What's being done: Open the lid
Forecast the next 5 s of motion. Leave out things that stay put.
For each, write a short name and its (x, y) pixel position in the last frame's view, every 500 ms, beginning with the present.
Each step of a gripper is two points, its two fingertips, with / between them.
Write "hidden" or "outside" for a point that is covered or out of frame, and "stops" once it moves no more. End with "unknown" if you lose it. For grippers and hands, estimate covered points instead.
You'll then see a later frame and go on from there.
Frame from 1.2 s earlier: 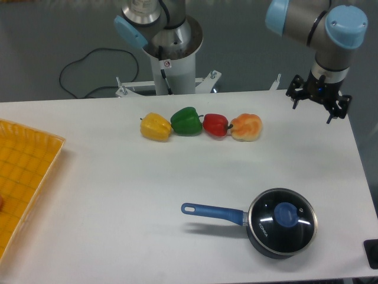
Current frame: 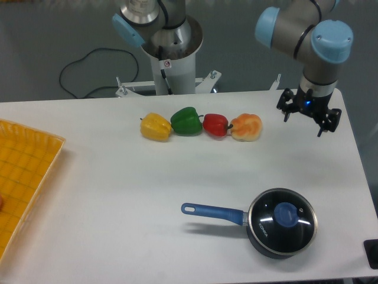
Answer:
gripper: (319, 132)/(288, 119) (312, 162)/(280, 147) (304, 190)/(277, 167) (310, 209)/(292, 180) (312, 224)/(294, 193) (300, 228)/(280, 196) (295, 225)/(276, 193) (295, 227)/(276, 196) (295, 229)/(276, 198) (293, 228)/(277, 200) (291, 226)/(278, 204)

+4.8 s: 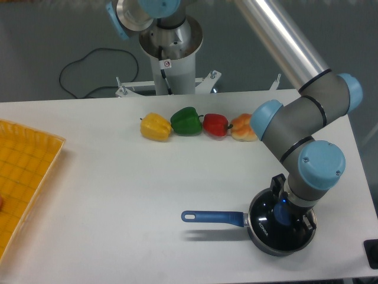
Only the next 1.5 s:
glass lid with blue knob: (282, 219) (280, 210) (278, 201) (276, 195)
gripper: (291, 226)/(277, 203) (291, 224)/(278, 204) (288, 216)/(276, 196) (283, 194)/(271, 175)

